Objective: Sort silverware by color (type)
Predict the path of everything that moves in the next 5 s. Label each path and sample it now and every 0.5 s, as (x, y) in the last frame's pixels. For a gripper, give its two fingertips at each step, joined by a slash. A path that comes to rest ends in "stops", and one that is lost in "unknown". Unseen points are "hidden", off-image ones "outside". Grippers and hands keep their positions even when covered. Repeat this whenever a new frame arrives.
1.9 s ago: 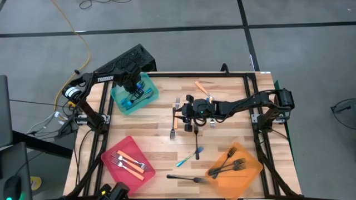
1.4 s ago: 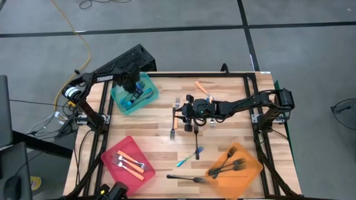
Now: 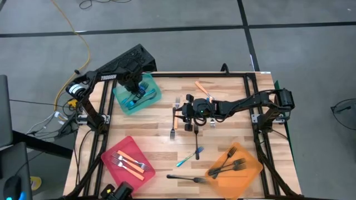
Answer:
black fork: (196, 142) (196, 142) (196, 142) (196, 142) (196, 142) (196, 142) (196, 142) (196, 142) (196, 139) (195, 137) (191, 135)
iridescent blue fork: (190, 157) (190, 157) (190, 157) (190, 157) (190, 157) (190, 157) (190, 157) (190, 157) (190, 156) (189, 156) (178, 156)
robot's left gripper: (135, 93)/(136, 94) (134, 90)/(136, 92) (130, 88)/(132, 90) (141, 83)/(142, 85) (152, 94)/(152, 97) (157, 110)/(157, 114) (160, 113)/(160, 116) (164, 117)/(164, 120) stops
robot's right gripper: (174, 116)/(175, 111) (174, 116)/(175, 111) (174, 116)/(174, 110) (174, 115)/(175, 110) (185, 120)/(186, 115) (194, 136)/(194, 131) (199, 134)/(197, 130) (197, 136)/(193, 133) (197, 134)/(194, 132) (194, 133)/(191, 131) (192, 132)/(191, 132)

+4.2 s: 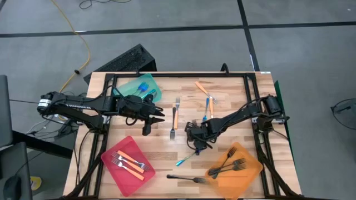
black fork: (196, 137) (195, 137) (189, 134) stops
iridescent blue fork: (190, 156) (189, 156) (170, 156) stops
robot's right gripper: (197, 134)/(194, 132) (194, 132)/(192, 131) (192, 131)/(192, 131) (188, 126)/(188, 126) (189, 130)/(187, 126) (189, 130)/(186, 123) (189, 130)/(186, 123) (188, 131)/(185, 125) (186, 131)/(184, 126) (190, 135)/(188, 130) (191, 133)/(189, 128)

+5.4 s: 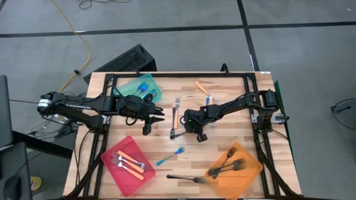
black fork: (187, 132) (180, 120) (174, 109) (167, 97) (166, 97) (164, 99) (162, 102) (162, 104) stops
black fork: (173, 124) (171, 120) (170, 116) (169, 112) stops
robot's left gripper: (164, 116)/(164, 119) (165, 116)/(165, 119) (166, 115)/(166, 118) (169, 117)/(169, 121) (165, 110)/(165, 114) (161, 103)/(161, 107) (161, 104)/(161, 108) (161, 105)/(161, 108) (160, 103)/(160, 107) (165, 105)/(165, 108) (165, 106)/(165, 106)
robot's right gripper: (191, 130)/(190, 129) (188, 127)/(188, 126) (182, 120)/(182, 120) (171, 99)/(171, 98) (167, 93)/(167, 92) (165, 101)/(165, 100) (164, 104)/(164, 104) (164, 107)/(164, 106) stops

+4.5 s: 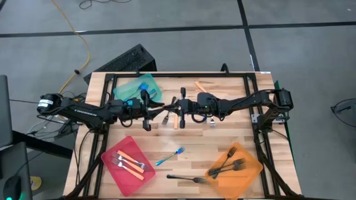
black fork: (162, 106) (162, 106) (161, 104) (160, 101) (161, 100) (169, 104) (187, 115) (204, 126) (220, 135) (227, 148) (228, 163)
robot's left gripper: (165, 105)/(165, 108) (165, 106)/(165, 106) (164, 103)/(164, 103) (164, 99)/(164, 99) (163, 93)/(163, 93) (166, 103)/(166, 103) (183, 109)/(183, 109) (207, 127)/(207, 127) (225, 137)/(225, 137) (232, 149)/(232, 149) (232, 163)/(232, 163)
robot's right gripper: (164, 108)/(164, 107) (164, 108)/(164, 107) (164, 108)/(165, 103) (164, 111)/(165, 101) (170, 107)/(171, 98) (187, 84)/(190, 75) (196, 68)/(201, 61) (214, 54)/(221, 48) (219, 56)/(226, 50) (220, 59)/(226, 53) (220, 59)/(226, 53)

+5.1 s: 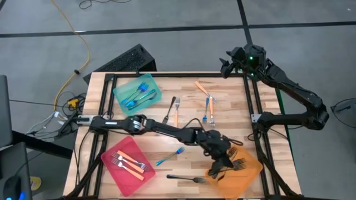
black fork: (229, 166) (224, 160) (224, 160) (224, 160) (224, 160) (224, 161) (225, 162) (226, 162) (228, 160) (229, 172) (230, 178)
robot's left gripper: (233, 167)/(233, 167) (232, 161)/(232, 161) (229, 160)/(229, 160) (228, 159)/(228, 159) (229, 159)/(229, 159) (229, 158)/(230, 159) (231, 158)/(232, 161) (232, 157)/(232, 161) (232, 153)/(232, 157) (228, 146)/(228, 152) (227, 145)/(227, 150)

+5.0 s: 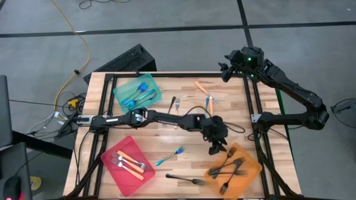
robot's left gripper: (227, 145)/(227, 150) (214, 103)/(213, 111) (154, 60)/(155, 70) (139, 80)/(140, 89) (145, 93)/(146, 100) (152, 103)/(154, 109) (158, 102)/(161, 107) (171, 105)/(175, 109) (173, 104)/(176, 109) stops
robot's right gripper: (218, 63)/(224, 57) (222, 62)/(228, 56) (221, 63)/(226, 57) (213, 65)/(218, 59) (205, 67)/(210, 61) (199, 74)/(202, 67) (200, 80)/(203, 73) (199, 82)/(204, 76) (199, 87)/(204, 83) (202, 91)/(207, 87) (205, 94)/(210, 90)

